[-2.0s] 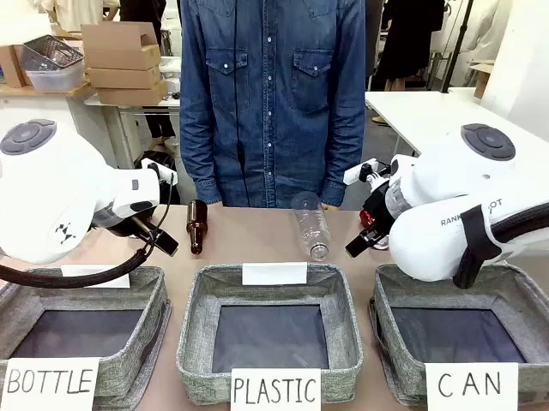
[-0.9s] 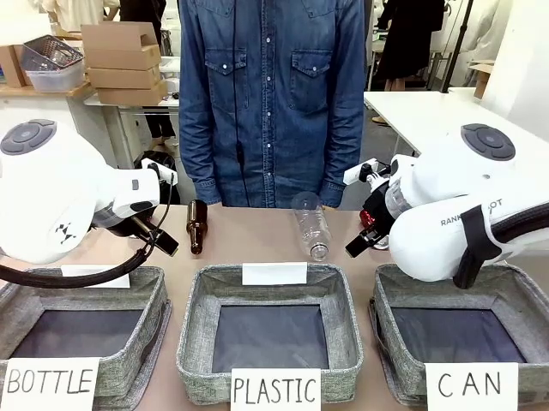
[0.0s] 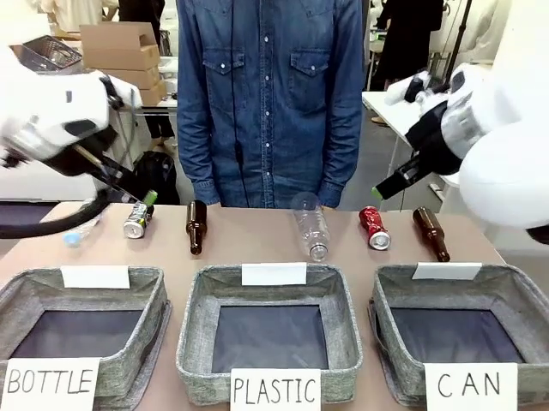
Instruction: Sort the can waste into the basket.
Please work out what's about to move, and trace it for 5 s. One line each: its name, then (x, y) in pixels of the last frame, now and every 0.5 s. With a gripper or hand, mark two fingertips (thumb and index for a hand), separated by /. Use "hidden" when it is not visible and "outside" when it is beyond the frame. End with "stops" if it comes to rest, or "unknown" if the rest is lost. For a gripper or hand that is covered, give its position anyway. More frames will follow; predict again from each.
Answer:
large clear plastic bottle: (311, 226) (311, 226) (311, 226) (311, 226) (311, 226) (313, 227) (305, 187) (279, 97) (263, 139) (259, 311) (273, 331)
hand on the right: outside outside outside outside (306, 183)/(318, 198) (297, 200)/(314, 210) (297, 159)/(314, 179) (299, 80)/(303, 100) (281, 116)/(290, 133) (253, 274)/(276, 294) (259, 287)/(270, 301)
robot's left gripper: (150, 201)/(117, 181) (157, 203)/(138, 196) (90, 164)/(85, 191) (87, 163)/(84, 192) stops
robot's right gripper: (411, 171)/(379, 192) (381, 187)/(357, 190) (464, 171)/(454, 138) (449, 173)/(438, 144) (455, 176)/(443, 147) (458, 174)/(424, 173) (470, 184)/(445, 176) (547, 197)/(530, 182) (466, 188)/(440, 179) (468, 179)/(441, 171) (503, 183)/(472, 174)

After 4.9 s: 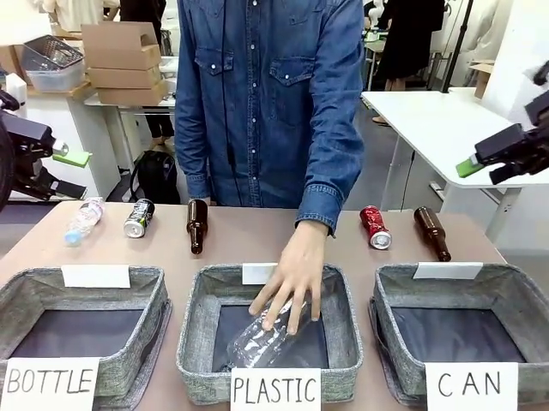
brown glass bottle: (196, 225) (196, 225) (196, 225) (196, 225) (196, 225) (196, 225) (196, 225) (196, 225) (217, 198) (250, 109) (242, 91)
crushed red can: (375, 228) (375, 228) (375, 228) (375, 228) (375, 228) (375, 228) (375, 228) (378, 224) (379, 217) (397, 206) (448, 214)
hand on the left: outside outside outside outside outside outside (225, 184)/(225, 196) (218, 211)/(205, 218) (229, 184)/(212, 201) (238, 99)/(248, 116) (227, 92)/(243, 97)
hand on the right: (252, 313)/(266, 328) (285, 183)/(284, 193) outside outside outside outside outside outside outside outside outside
robot's right gripper: (494, 181)/(463, 173) (478, 187)/(446, 182) (414, 196)/(382, 201) (409, 199)/(377, 205) (399, 215)/(371, 218) (391, 222)/(364, 224) (385, 225)/(365, 226) (379, 227)/(370, 228) (375, 225)/(375, 225) (385, 212)/(385, 212) (432, 235)/(432, 235)

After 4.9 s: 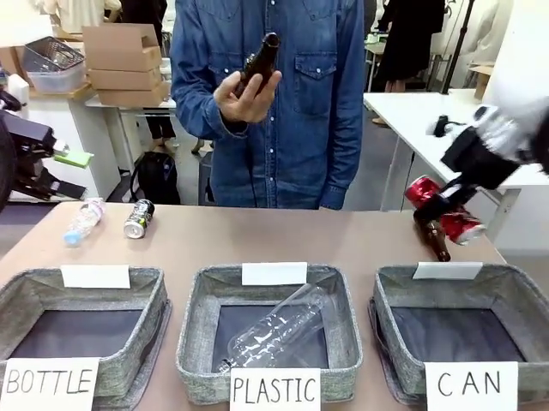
brown glass bottle: (256, 70) (182, 172) (116, 269) (87, 328) (81, 330) (75, 333) stops
crushed red can: (444, 211) (460, 228) (476, 245) (484, 268) (460, 302) (436, 336) stops
hand on the left: (238, 75)/(259, 77) (184, 161)/(179, 178) (134, 244)/(112, 272) (114, 289)/(110, 315) (166, 233)/(164, 251) (218, 177)/(219, 187) outside outside outside outside outside
hand on the right: outside outside outside outside outside outside outside outside outside (337, 193)/(332, 198) (383, 216)/(400, 217)
robot's left gripper: (86, 163)/(83, 192) (85, 163)/(83, 192) outside outside outside outside outside (10, 150)/(50, 201) (35, 152)/(67, 202) (28, 150)/(62, 201) (31, 152)/(62, 201)
robot's right gripper: (422, 225)/(422, 225) (441, 242)/(441, 242) (456, 265)/(456, 265) (470, 279)/(464, 282) (476, 278)/(464, 283) (480, 276)/(463, 284) (463, 266)/(452, 266) (477, 215)/(503, 179) (478, 210)/(504, 170) stops

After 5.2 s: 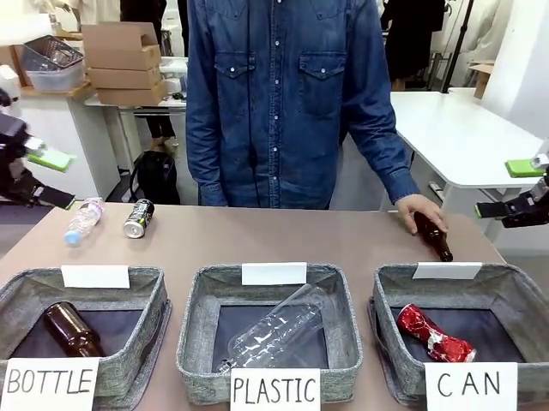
brown glass bottle: (432, 234) (353, 207) (314, 154) (286, 93) (270, 65) (249, 56) (183, 114) (106, 279) (112, 319) (101, 322) (100, 323)
hand on the left: outside outside outside (251, 74)/(250, 99) (258, 64)/(274, 87) (243, 58)/(251, 74) (202, 106)/(174, 128) (127, 277)/(88, 290) (136, 293)/(107, 311) (169, 208)/(148, 221) (215, 208)/(208, 219)
hand on the right: (414, 232)/(445, 230) (341, 193)/(367, 212) (312, 145)/(325, 161) (295, 95)/(292, 103) (289, 81)/(280, 89) (298, 109)/(283, 131) outside outside (323, 210)/(330, 212) outside outside
robot's left gripper: (61, 165)/(70, 201) (113, 200)/(81, 204) (115, 199)/(81, 204) (123, 175)/(93, 186) (135, 186)/(107, 197) (28, 146)/(14, 174) (67, 175)/(44, 198) outside outside outside (5, 189)/outside

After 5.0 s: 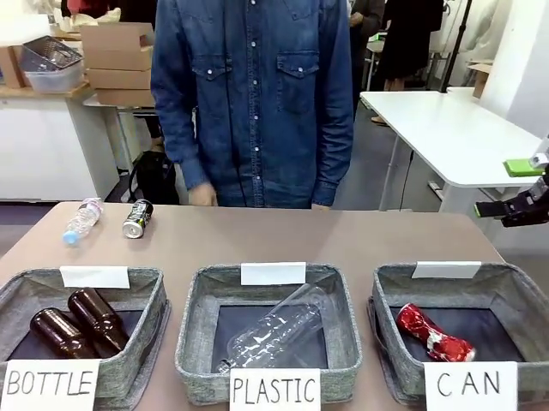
black and yellow can: (139, 218) (139, 218) (142, 218) (144, 217) (147, 217) (150, 211) (143, 197) (53, 232) hidden hidden hidden
small plastic bottle with blue cap: (84, 221) (84, 221) (84, 221) (84, 221) (84, 221) (88, 219) (127, 200) (227, 136) (241, 97) (235, 156) (223, 268)
hand on the left: (215, 208)/(208, 219) outside outside outside outside (101, 204)/(75, 200) (143, 194)/(119, 195) (226, 124)/(220, 146) (226, 96)/(243, 114) (228, 148)/(236, 170) (236, 248)/(231, 269)
robot's left gripper: (5, 189)/outside (131, 186)/(96, 191) (153, 207)/(120, 209) (149, 226)/(144, 226) (152, 221)/(146, 222) (165, 218)/(152, 219) (174, 199)/(167, 202) (46, 237)/(52, 239) outside outside (73, 190)/(69, 200)

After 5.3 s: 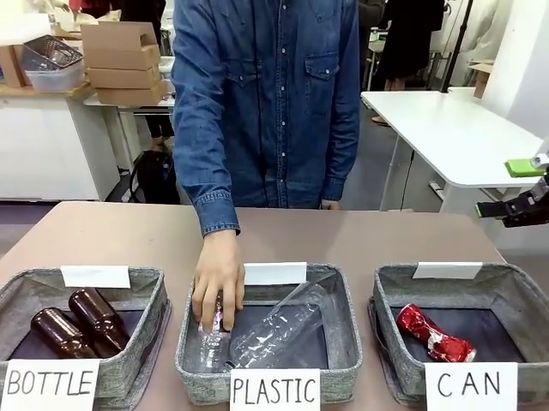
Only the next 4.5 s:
black and yellow can: hidden hidden hidden (214, 184) (253, 227) (303, 257) (413, 280) (477, 296) (473, 288) (474, 310)
hand on the left: (240, 308)/(228, 329) (244, 212)/(236, 224) (247, 154)/(241, 162) outside outside outside outside outside outside outside
robot's left gripper: outside outside (37, 179)/(30, 187) (204, 175)/(194, 181) (326, 300)/(312, 292) (315, 261)/(301, 256) (453, 264)/(444, 246) (500, 334)/(496, 315) (486, 306)/(474, 272) (489, 293)/(474, 261)
robot's right gripper: (480, 211)/(507, 171) (480, 211)/(507, 171) (480, 211)/(507, 171) (514, 205)/(538, 168) outside outside outside stops

